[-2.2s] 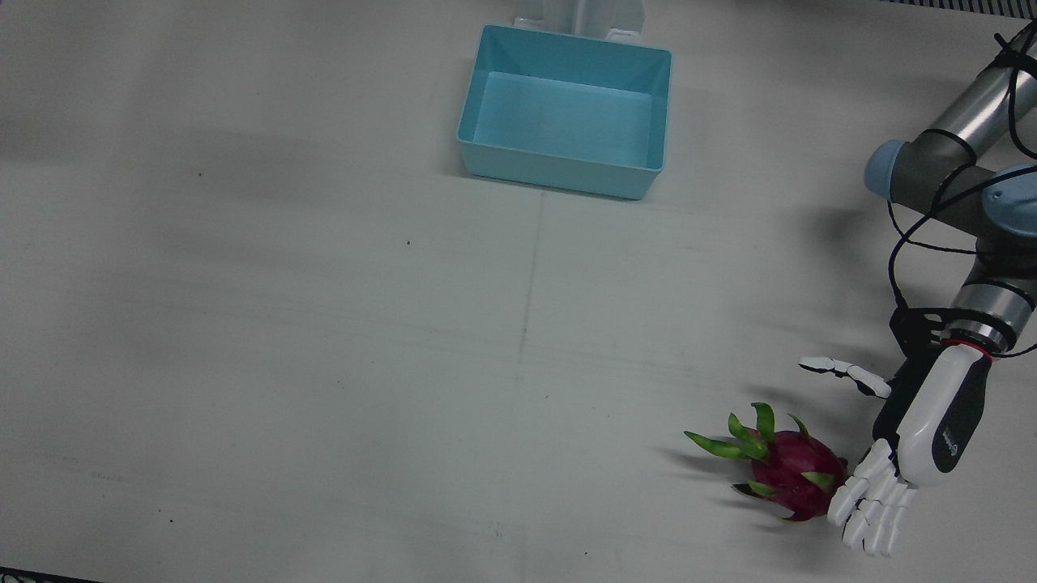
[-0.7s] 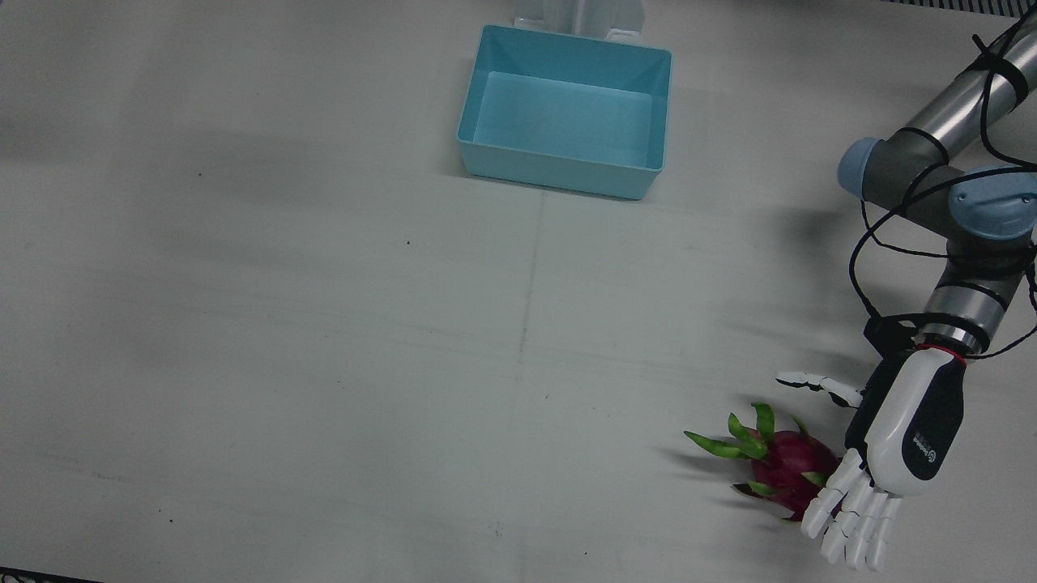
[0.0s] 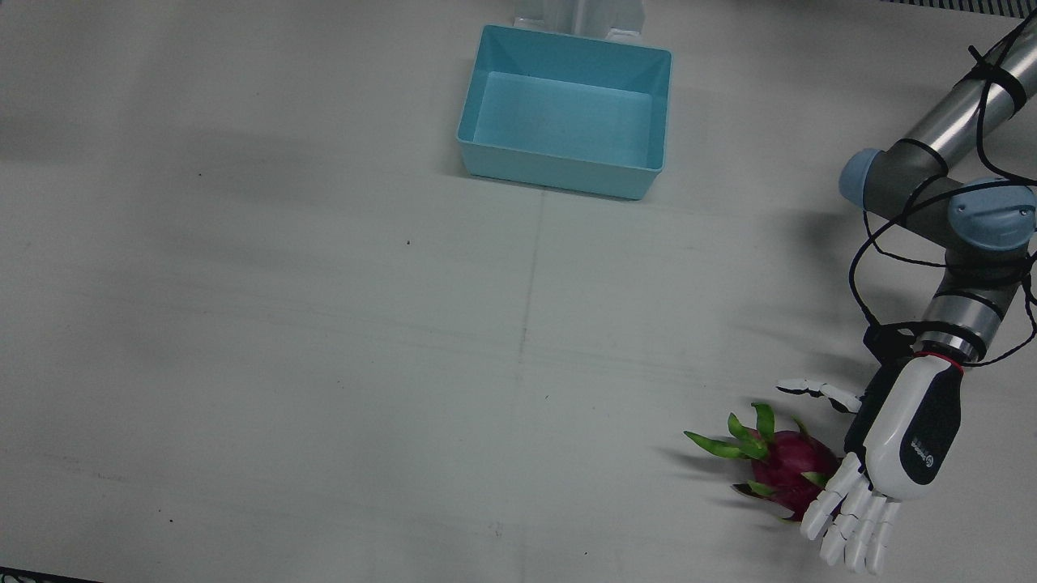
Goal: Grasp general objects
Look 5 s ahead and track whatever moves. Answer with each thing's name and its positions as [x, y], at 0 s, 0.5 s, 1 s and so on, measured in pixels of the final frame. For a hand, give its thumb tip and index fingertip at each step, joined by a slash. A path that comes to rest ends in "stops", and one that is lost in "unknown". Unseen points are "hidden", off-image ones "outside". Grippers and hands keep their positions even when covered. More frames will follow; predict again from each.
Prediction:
dragon fruit: [787, 468] [787, 468] [783, 466] [783, 458] [786, 446] [790, 434] [796, 427] [794, 414] [789, 399] [785, 383] [758, 369]
five-fingered robot hand: [778, 385]/[804, 536] [770, 395]/[794, 539] [757, 391]/[784, 535] [754, 387]/[775, 518] [757, 384]/[768, 493] [761, 381]/[760, 468] [766, 403]/[771, 459] [770, 405]/[777, 447] [772, 398]/[781, 432] [774, 391]/[784, 417] [744, 378]/[751, 408]

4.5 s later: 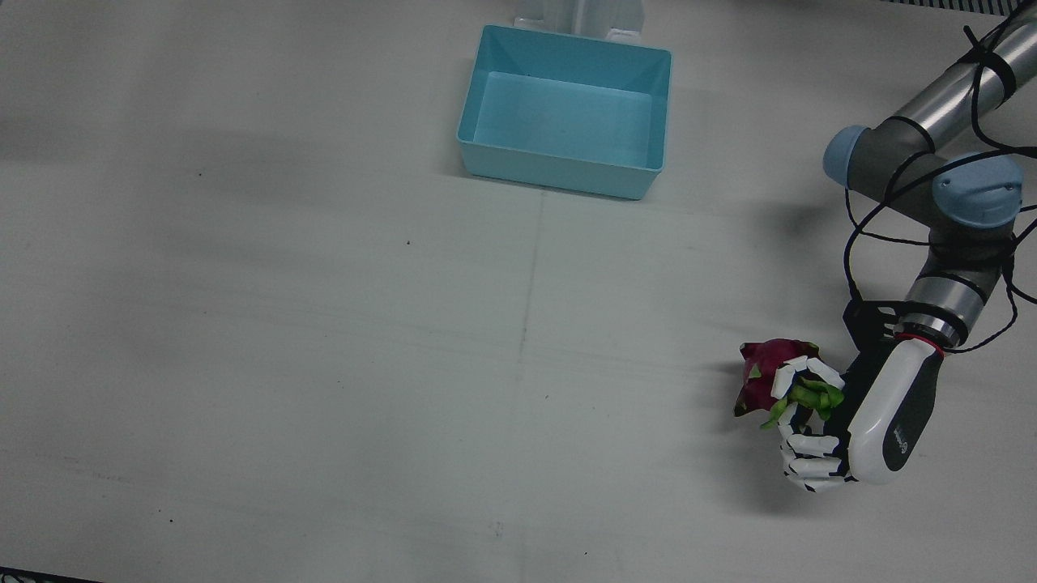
dragon fruit: [784, 382] [756, 369] [728, 355] [713, 307] [698, 259] [693, 216] [706, 183] [711, 154] [715, 126] [722, 105] [730, 86]
five-fingered robot hand: [775, 390]/[784, 416] [742, 377]/[748, 407] [709, 363]/[712, 399] [689, 309]/[684, 348] [669, 255]/[656, 297] [660, 207]/[642, 253] [672, 172]/[653, 223] [681, 144]/[657, 192] [690, 117]/[662, 161] [698, 96]/[668, 138] [707, 76]/[676, 118]

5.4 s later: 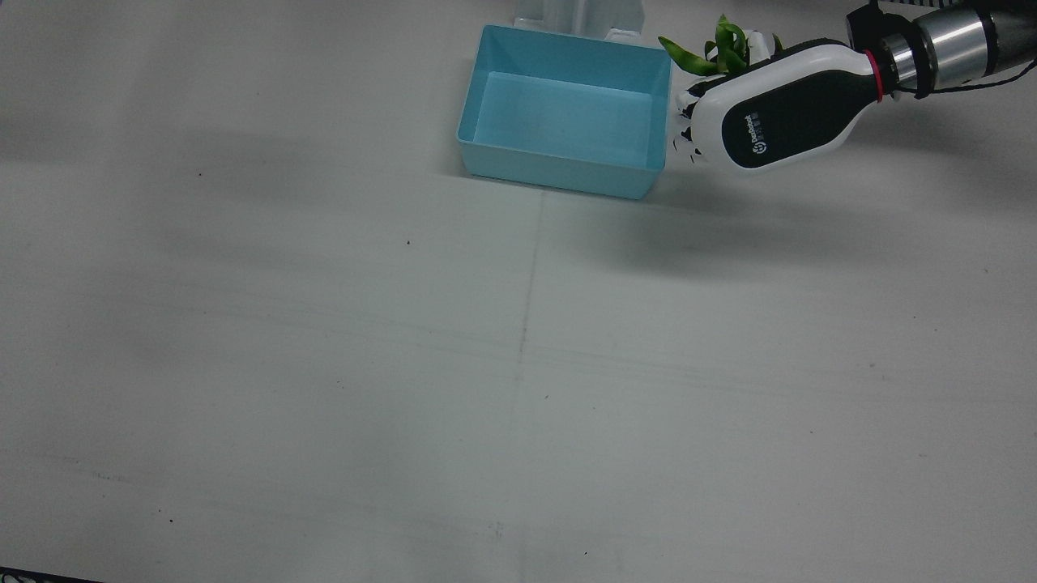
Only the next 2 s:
dragon fruit: [737, 70] [721, 58] [678, 37] [636, 20] [625, 89]
five-fingered robot hand: [715, 58]/[682, 100] [700, 45]/[668, 88] [656, 24]/[622, 65] [614, 4]/[575, 54] [618, 0]/[524, 56]

